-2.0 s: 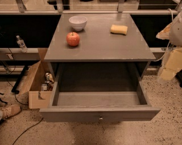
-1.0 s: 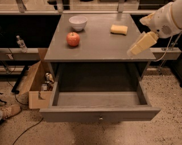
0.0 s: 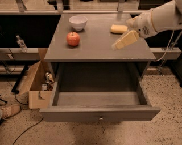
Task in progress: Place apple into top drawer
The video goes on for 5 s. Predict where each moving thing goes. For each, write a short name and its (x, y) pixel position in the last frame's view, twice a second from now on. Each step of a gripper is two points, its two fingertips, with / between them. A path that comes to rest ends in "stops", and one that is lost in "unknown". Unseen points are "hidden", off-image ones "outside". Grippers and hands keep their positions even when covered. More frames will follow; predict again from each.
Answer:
red apple: (73, 39) (73, 39) (73, 39) (73, 39) (73, 39) (73, 39) (72, 40) (74, 40) (87, 40) (91, 44) (95, 48)
robot gripper with yellow fingers: (114, 47)/(127, 22) (101, 46)/(115, 23) (88, 44)/(104, 25) (77, 43)/(93, 27) (69, 42)/(85, 27) (65, 42)/(79, 29) (64, 42)/(73, 32) (68, 42)/(74, 34) (81, 43)/(87, 33) (85, 47)/(91, 37) (90, 51)/(95, 40)

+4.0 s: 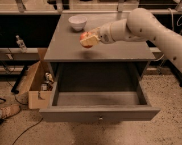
red apple: (87, 40) (91, 44) (95, 48) (99, 54) (103, 67) (106, 79) (106, 83) (98, 84) (92, 84) (86, 85) (81, 87)
robot gripper with yellow fingers: (81, 43)/(87, 33) (85, 47)/(91, 37) (90, 51)/(95, 40) (93, 58)/(99, 46) (97, 70)/(103, 58) (99, 83)/(106, 71) (100, 86)/(107, 75) (92, 87)/(99, 77) (86, 88)/(93, 77) (80, 88)/(87, 78) (76, 90)/(82, 80)

